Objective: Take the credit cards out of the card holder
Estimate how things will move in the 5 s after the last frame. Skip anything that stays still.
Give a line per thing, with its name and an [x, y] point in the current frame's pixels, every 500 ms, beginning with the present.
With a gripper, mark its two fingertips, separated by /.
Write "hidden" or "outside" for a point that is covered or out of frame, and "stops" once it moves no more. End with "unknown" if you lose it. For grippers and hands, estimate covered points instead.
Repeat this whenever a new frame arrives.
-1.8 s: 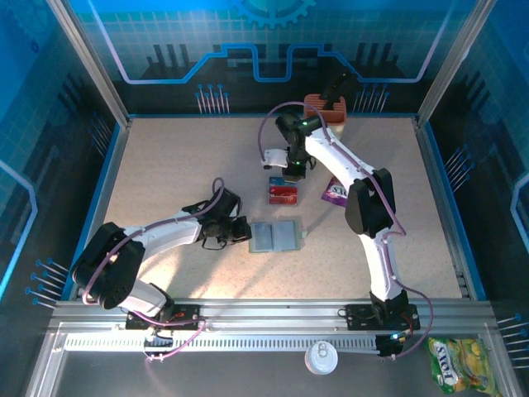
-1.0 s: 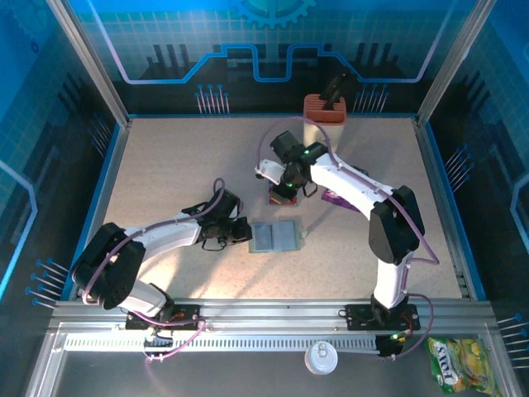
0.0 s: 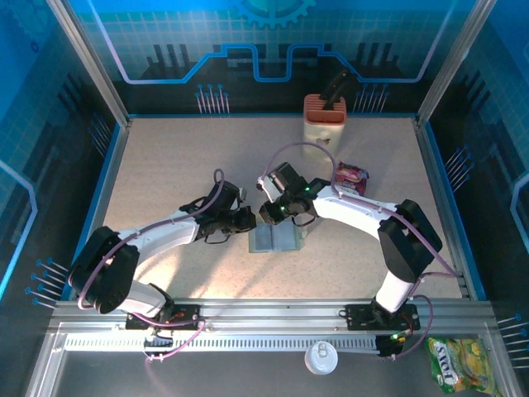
robot's left gripper: [254, 223]/[254, 223] [248, 239]/[249, 239] [251, 239]/[251, 239] [251, 240]/[251, 240] [251, 240]/[251, 240] [251, 241]/[251, 241] [250, 241]/[250, 241] [256, 230]/[258, 230] [258, 231]/[261, 231] [258, 233]/[261, 232] [257, 237]/[260, 235]
robot's right gripper: [264, 216]/[268, 213] [262, 225]/[266, 225] [258, 234]/[263, 234] [260, 237]/[265, 237] [260, 238]/[264, 238] [265, 238]/[270, 238] stops

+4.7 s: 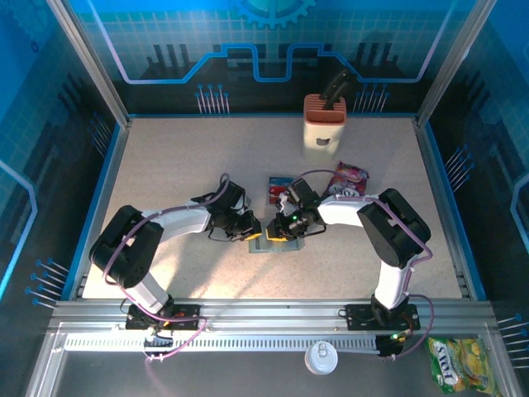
robot's left gripper: [258, 235]/[260, 233] [257, 236]/[261, 234] [257, 237]/[262, 235] [256, 237]/[262, 235] [256, 237]/[261, 234] [259, 237]/[264, 234] [263, 238]/[267, 236] [278, 229]/[284, 226] [287, 233]/[296, 229] [262, 232]/[268, 230] [254, 243]/[257, 242]
robot's right gripper: [268, 238]/[273, 239] [268, 238]/[272, 239] [268, 238]/[272, 239] [269, 238]/[272, 239] [271, 240]/[273, 240] [272, 241]/[273, 241] [271, 240]/[273, 241] [287, 230]/[291, 231] [300, 229]/[305, 231] [290, 233]/[295, 234] [276, 236]/[281, 237]

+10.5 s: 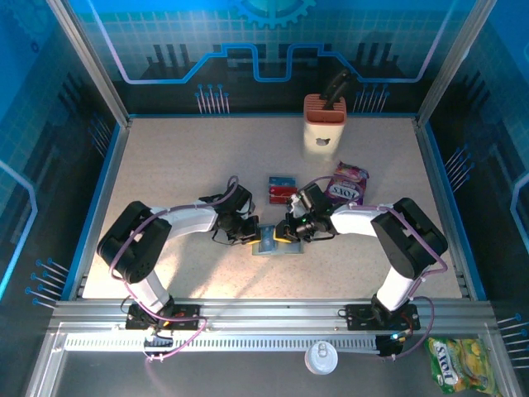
blue credit card: [268, 239] [269, 239] [274, 237] [281, 236] [280, 236] [279, 237] [279, 235] [280, 224] [281, 209] [281, 195] [281, 181]
robot's left gripper: [258, 240]/[258, 240] [258, 240]/[258, 240] [258, 240]/[258, 240] [258, 240]/[258, 240] [258, 240]/[258, 240] [259, 241]/[259, 241] [259, 241]/[259, 241] [258, 241]/[258, 241] [257, 237]/[259, 236] [254, 231]/[258, 230] [251, 231]/[255, 230]
robot's right gripper: [275, 237]/[276, 238] [278, 237]/[278, 237] [282, 236]/[282, 236] [289, 234]/[289, 234] [289, 233]/[289, 233] [284, 234]/[285, 234] [284, 235]/[284, 235] [284, 222]/[284, 222] [286, 207]/[286, 207] [288, 190]/[288, 190] [284, 178]/[284, 178]

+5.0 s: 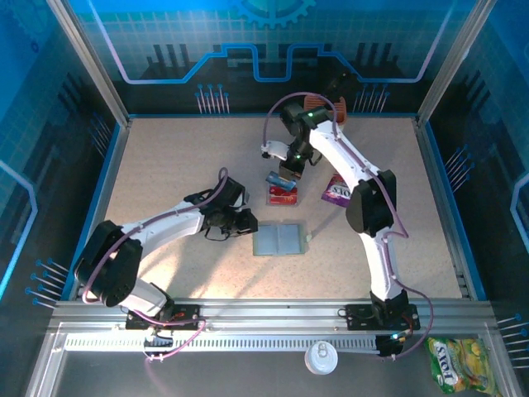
robot's left gripper: [252, 231]/[255, 230] [249, 232]/[253, 232] [247, 234]/[252, 233] [249, 232]/[252, 231] [252, 228]/[255, 228] [251, 237]/[251, 237] [251, 242]/[251, 242] [255, 243]/[255, 243] [254, 243]/[254, 243] [232, 226]/[256, 220] [181, 201]/[210, 196]
robot's right gripper: [284, 179]/[284, 179] [287, 171]/[287, 171] [288, 174]/[289, 171] [288, 178]/[290, 174] [276, 206]/[278, 204] [264, 226]/[267, 225] [264, 239]/[267, 239] [265, 241]/[268, 241] [271, 241]/[274, 241] [280, 221]/[305, 214] [331, 207]/[358, 200]

